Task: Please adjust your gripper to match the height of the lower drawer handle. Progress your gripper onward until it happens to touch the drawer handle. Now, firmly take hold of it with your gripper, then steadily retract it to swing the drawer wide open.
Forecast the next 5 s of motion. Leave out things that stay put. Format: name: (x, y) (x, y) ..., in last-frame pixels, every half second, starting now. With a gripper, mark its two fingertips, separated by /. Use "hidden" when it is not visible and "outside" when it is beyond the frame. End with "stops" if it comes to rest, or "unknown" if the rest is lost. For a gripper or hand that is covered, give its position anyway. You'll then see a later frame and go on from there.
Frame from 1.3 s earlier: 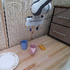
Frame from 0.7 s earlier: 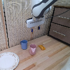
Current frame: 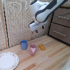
gripper: (43, 28)/(37, 32) (45, 30)/(40, 34) (45, 31)/(41, 36) (47, 30)/(44, 36) (50, 31)/(48, 36) (53, 31)/(51, 37) (59, 32)/(57, 37) (61, 31)/(59, 36) (64, 31)/(61, 36) (62, 32)/(60, 37) (61, 33)/(60, 35)

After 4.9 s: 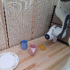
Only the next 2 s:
brown fabric drawer with metal handle: (61, 34) (60, 35) (59, 36) (58, 36) (58, 36)
gripper: (61, 33)/(60, 36) (58, 34)/(58, 35) (54, 36)/(54, 36) (53, 37)/(52, 38) (51, 35)/(49, 39)

